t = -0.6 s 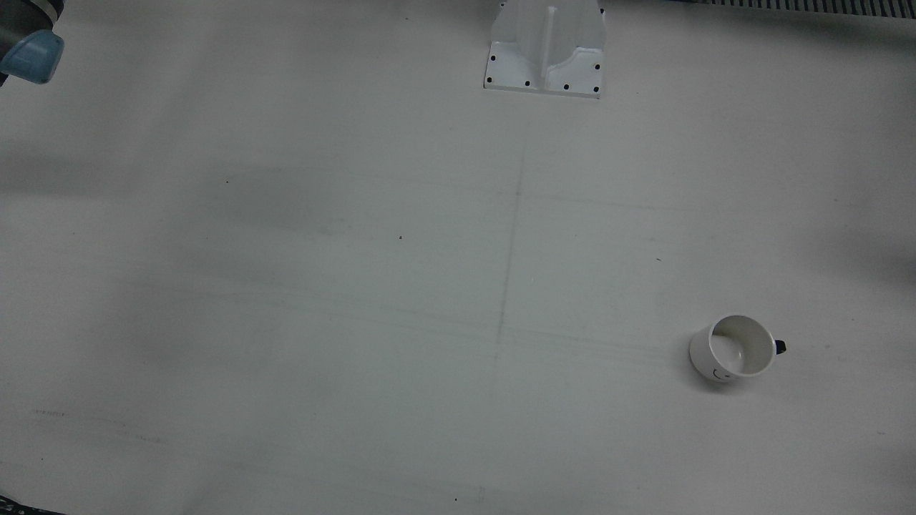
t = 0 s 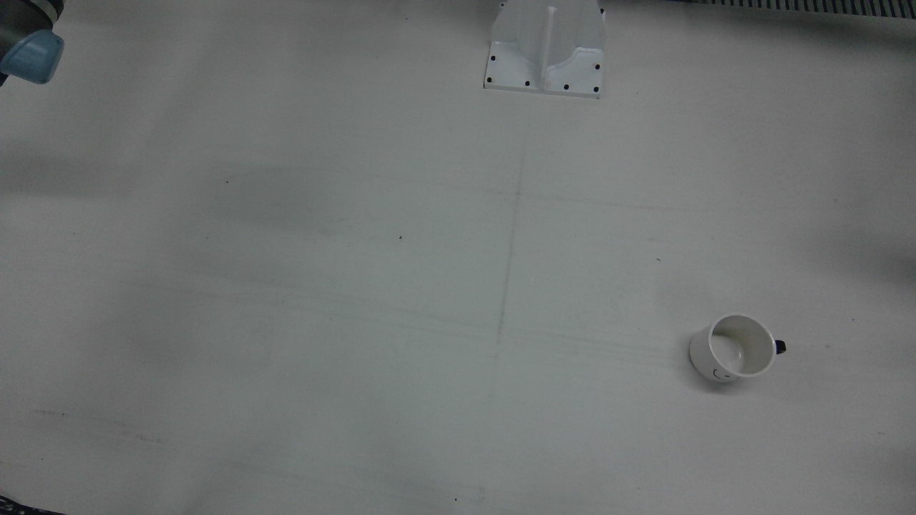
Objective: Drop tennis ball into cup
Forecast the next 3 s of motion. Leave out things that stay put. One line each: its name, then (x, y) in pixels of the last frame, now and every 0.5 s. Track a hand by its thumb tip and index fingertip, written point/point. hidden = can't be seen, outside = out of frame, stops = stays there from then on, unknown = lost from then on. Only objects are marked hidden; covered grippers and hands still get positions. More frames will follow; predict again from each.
yellow tennis ball: hidden hidden hidden (831, 293) (824, 302) (811, 314) (804, 320)
robot hand: outside outside outside (780, 269)/(785, 284) (775, 278)/(774, 304) (775, 285)/(760, 343) (774, 289)/(753, 363)

